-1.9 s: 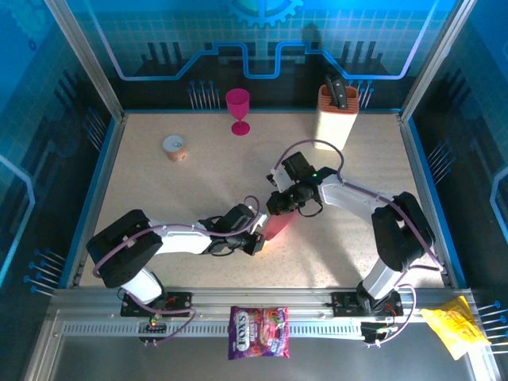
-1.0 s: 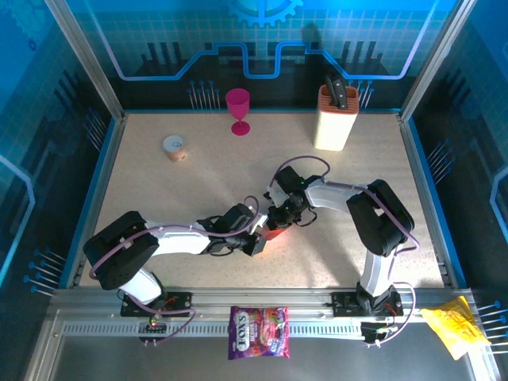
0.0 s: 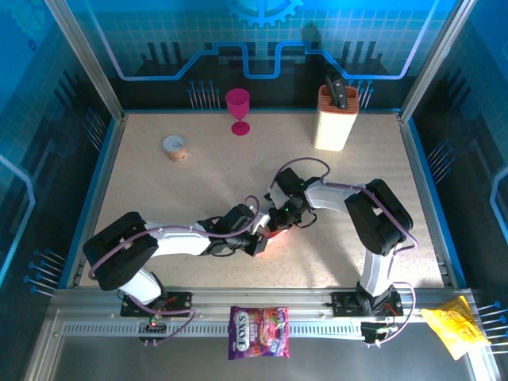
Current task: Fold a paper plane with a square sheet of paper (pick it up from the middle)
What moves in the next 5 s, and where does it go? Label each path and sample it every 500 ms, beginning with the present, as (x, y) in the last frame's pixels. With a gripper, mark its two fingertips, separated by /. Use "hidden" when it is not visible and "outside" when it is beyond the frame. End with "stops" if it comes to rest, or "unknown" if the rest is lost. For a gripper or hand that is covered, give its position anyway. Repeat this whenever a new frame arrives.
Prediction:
robot's right gripper: (270, 231)/(271, 231) (270, 219)/(274, 218) (291, 239)/(294, 239) (281, 231)/(295, 230) (283, 244)/(287, 244) (272, 249)/(273, 248) (271, 246)/(271, 246) (277, 232)/(277, 232) (276, 230)/(276, 230) (273, 233)/(273, 233) (272, 235)/(274, 235)

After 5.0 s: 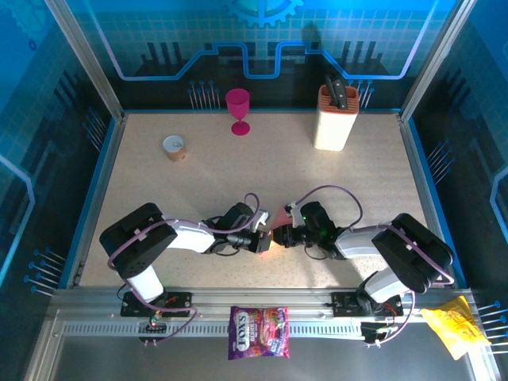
robot's left gripper: (270, 244)/(270, 244) (269, 243)/(270, 243) (268, 242)/(268, 242) (268, 242)/(268, 242) (268, 242)/(268, 242) (268, 242)/(268, 242) (268, 242)/(268, 242) (268, 242)/(268, 242) (267, 241)/(268, 241) (262, 237)/(264, 237) (261, 229)/(262, 230)

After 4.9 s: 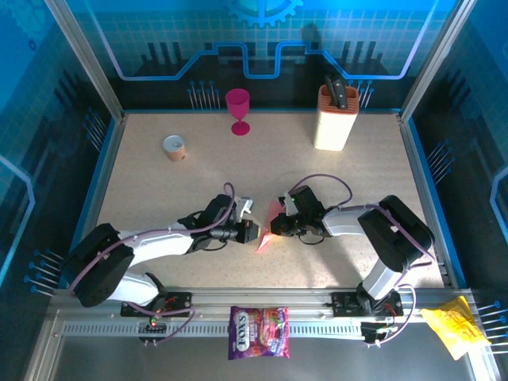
robot's left gripper: (259, 231)/(259, 231) (269, 234)/(270, 234) (271, 238)/(272, 238) (272, 244)/(273, 244) (272, 246)/(273, 246) (268, 263)/(268, 263) (266, 229)/(266, 229) (271, 233)/(271, 234) (271, 235)/(271, 235) (270, 243)/(270, 243) (271, 245)/(271, 245)

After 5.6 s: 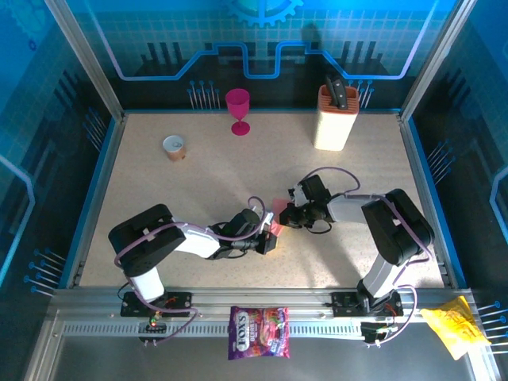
robot's left gripper: (275, 243)/(275, 243) (276, 243)/(276, 243) (276, 243)/(276, 243) (276, 242)/(277, 243) (276, 242)/(277, 243) (276, 242)/(276, 242) (276, 242)/(276, 242) (275, 244)/(275, 244) (274, 245)/(275, 245) (274, 246)/(275, 246) (273, 253)/(273, 253)
robot's right gripper: (281, 223)/(281, 223) (284, 218)/(284, 218) (289, 210)/(289, 210) (290, 206)/(290, 206) (293, 201)/(293, 201) (292, 199)/(294, 201) (289, 190)/(295, 196) (297, 176)/(300, 178) (277, 216)/(277, 216) stops

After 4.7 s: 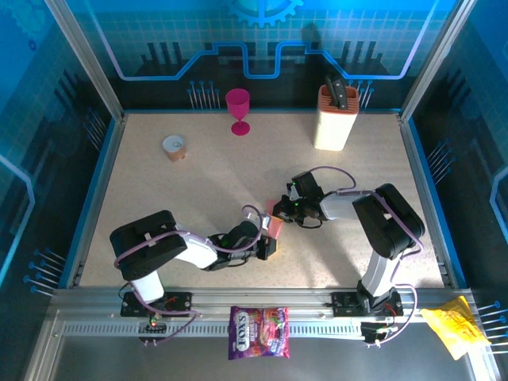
robot's left gripper: (274, 246)/(275, 247) (272, 255)/(273, 255) (252, 263)/(253, 263) (238, 205)/(247, 203) (257, 205)/(266, 203) (258, 207)/(267, 205) (268, 206)/(275, 205) (277, 217)/(283, 217) (276, 219)/(282, 218) (276, 215)/(280, 215) (279, 220)/(280, 220)
robot's right gripper: (274, 216)/(274, 216) (274, 216)/(274, 216) (272, 212)/(272, 212) (297, 199)/(297, 199) (295, 224)/(295, 224) (291, 224)/(291, 224) stops

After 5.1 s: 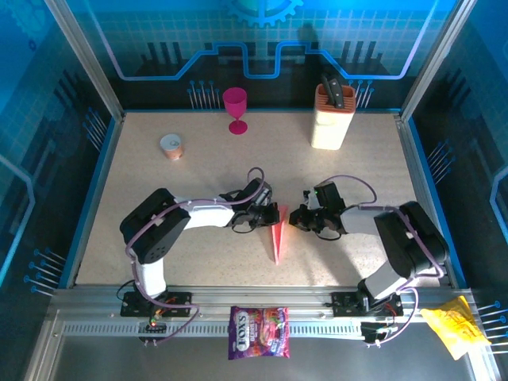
pink folded paper plane: (277, 226) (254, 215) (246, 220) (243, 223) (245, 226) (247, 223) stops
robot's left gripper: (277, 219)/(278, 219) (254, 202)/(255, 202) (241, 210)/(247, 211) (236, 217)/(250, 221) (237, 216)/(253, 219) (241, 213)/(257, 216) (241, 209)/(258, 212) (227, 183)/(257, 185) (155, 161)/(187, 154) (154, 183)/(182, 180) (160, 179)/(187, 177)
robot's right gripper: (289, 222)/(289, 222) (289, 223)/(289, 223) (291, 233)/(291, 233) (291, 235)/(291, 235) (292, 234)/(292, 234) (292, 234)/(292, 234) (292, 235)/(292, 235) (288, 212)/(311, 214) (344, 172)/(372, 183) (338, 181)/(366, 183) (331, 181)/(358, 178)

